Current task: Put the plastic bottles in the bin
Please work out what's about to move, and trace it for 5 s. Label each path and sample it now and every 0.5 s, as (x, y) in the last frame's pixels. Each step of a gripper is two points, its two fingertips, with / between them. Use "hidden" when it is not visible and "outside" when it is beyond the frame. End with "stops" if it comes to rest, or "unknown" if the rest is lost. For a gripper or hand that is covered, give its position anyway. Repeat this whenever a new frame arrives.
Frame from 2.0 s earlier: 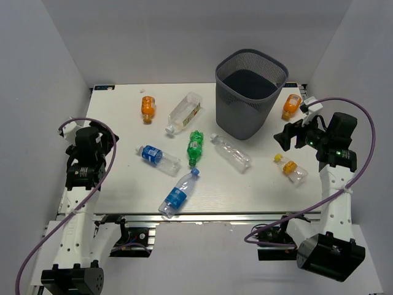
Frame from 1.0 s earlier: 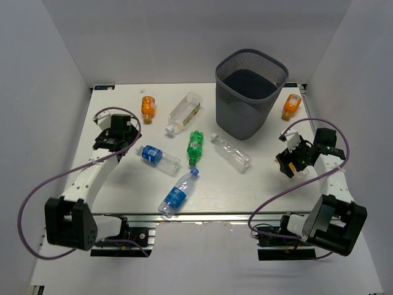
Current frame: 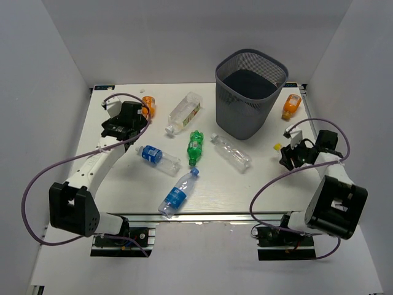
small clear bottle with yellow cap: (290, 159) (290, 119) (263, 78) (243, 103) hidden hidden (245, 109) hidden (246, 109) (250, 110) (251, 110)
clear unlabelled bottle: (232, 153) (232, 153) (232, 153) (232, 153) (231, 152) (228, 149) (225, 145) (227, 89) (246, 86) (241, 107) (241, 107)
robot's left gripper: (121, 134)/(138, 122) (119, 143)/(137, 131) (132, 150)/(149, 139) (141, 153)/(157, 143) (147, 152)/(163, 143) (151, 165)/(166, 156) (148, 168)/(164, 159) (148, 168)/(164, 160) (157, 173)/(173, 168) (171, 192)/(189, 195) (180, 191)/(191, 194)
robot's right gripper: (280, 161)/(289, 153) (275, 119)/(286, 107) (248, 57)/(259, 50) (233, 78)/(251, 69) (215, 139)/(230, 126) (227, 154)/(243, 145) (222, 155)/(232, 149) (220, 102)/(232, 95) (239, 70)/(259, 67) (252, 82)/(274, 79) (268, 128)/(288, 136)

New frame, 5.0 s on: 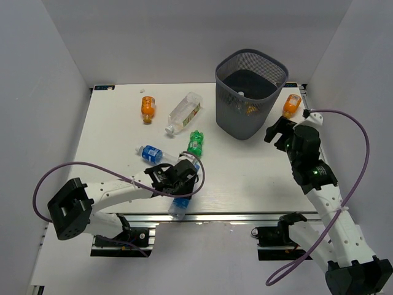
blue-label bottle with blue cap: (185, 193) (201, 144) (226, 61) (239, 85) (245, 103) stops
small orange bottle: (291, 106) (291, 106) (291, 106) (291, 106) (291, 106) (291, 106) (291, 106) (288, 105) (291, 113) (311, 78) (266, 71)
robot's left gripper: (180, 191)/(191, 194) (193, 151)/(206, 154) (219, 63)/(234, 63) (237, 55)/(259, 53) (218, 50)/(241, 48) (122, 106)/(141, 96) (113, 127)/(128, 114) (111, 126)/(126, 113) (114, 126)/(129, 113) (121, 131)/(134, 117) (127, 150)/(140, 136)
robot's right gripper: (268, 129)/(288, 136) (279, 144)/(298, 154) (278, 145)/(296, 155) (275, 147)/(293, 156) (274, 146)/(292, 156) (298, 128)/(314, 140) (296, 104)/(312, 114) (285, 92)/(299, 99) (285, 104)/(296, 110) (310, 55)/(326, 61) (245, 59)/(262, 57)

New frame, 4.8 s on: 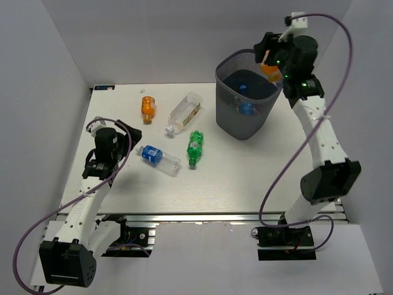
small orange bottle: (270, 66) (255, 81) (241, 97) (233, 104) (233, 104) (233, 104) hidden hidden hidden hidden hidden
green bottle: (195, 147) (195, 147) (195, 147) (202, 132) (223, 92) (244, 72) (261, 95) hidden hidden hidden hidden
blue-label bottle with white cap: (159, 159) (159, 159) (159, 159) (159, 159) (159, 159) (159, 159) (159, 160) (162, 159) (175, 148) (184, 138) (194, 124)
robot's left gripper: (126, 145)/(139, 131) (124, 154)/(137, 140) (123, 155)/(136, 141) (122, 157)/(135, 143) (125, 159)/(138, 144) (135, 160)/(147, 145) (145, 163)/(157, 148) (152, 157)/(161, 147) (165, 145)/(175, 136) (178, 141)/(188, 133) (175, 135)/(190, 125)
robot's right gripper: (257, 46)/(274, 45) (222, 59)/(243, 52) (187, 123)/(207, 118) (188, 148)/(204, 147) (188, 132)/(202, 130) (247, 47)/(266, 50) (244, 66)/(266, 67) (239, 109)/(258, 106) (202, 151)/(215, 141) (182, 162)/(195, 153) (188, 151)/(198, 147)

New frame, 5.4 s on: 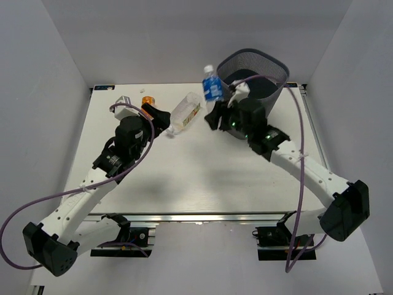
blue-label bottle with white cap: (213, 95) (247, 65) (244, 92) stops
large clear bottle with apple label: (185, 113) (185, 113) (185, 113) (185, 113) (186, 113) (189, 110) (190, 89) (192, 78) (196, 81) (193, 79) (200, 72)
robot's left gripper: (152, 124)/(168, 113) (146, 130)/(165, 123) (150, 127)/(169, 128) (165, 126)/(180, 131) (170, 132)/(175, 134) (174, 129)/(181, 131) (180, 112)/(184, 112) (184, 118)/(183, 119) (183, 122)/(181, 125) (188, 122)/(186, 124) (193, 117)/(193, 120)
robot's right gripper: (206, 116)/(218, 114) (240, 72)/(258, 73) (248, 75)/(270, 73) (257, 105)/(279, 101) (256, 112)/(278, 107) (250, 124)/(269, 118) (232, 129)/(244, 123) (210, 123)/(217, 114) (205, 116)/(208, 104) (191, 124)/(195, 112) (188, 122)/(197, 116)

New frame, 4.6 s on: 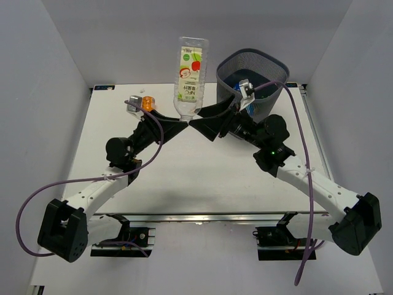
large clear bottle with apple label: (190, 77) (203, 71) (231, 49) (249, 55) (253, 81) (253, 88) stops
small orange bottle: (148, 109) (148, 109) (148, 109) (148, 109) (148, 109) (148, 109) (148, 109) (146, 110) (188, 76) (233, 58) (234, 77)
robot's left gripper: (190, 121)/(188, 123) (194, 112)/(195, 113) (215, 81)/(220, 81) (234, 82)/(241, 82) (224, 81)/(240, 82) (141, 86)/(157, 79) (136, 110)/(152, 106) (141, 110)/(151, 107) (154, 83)/(166, 81) (235, 35)/(248, 37) (233, 52)/(250, 52)
robot's right gripper: (189, 121)/(194, 110) (197, 120)/(207, 115) (253, 119)/(270, 124) (277, 126)/(295, 135) (274, 127)/(294, 136) (270, 128)/(291, 137) (283, 129)/(301, 141) (286, 137)/(301, 150) (287, 142)/(301, 155) (285, 142)/(300, 154) (282, 141)/(298, 152)

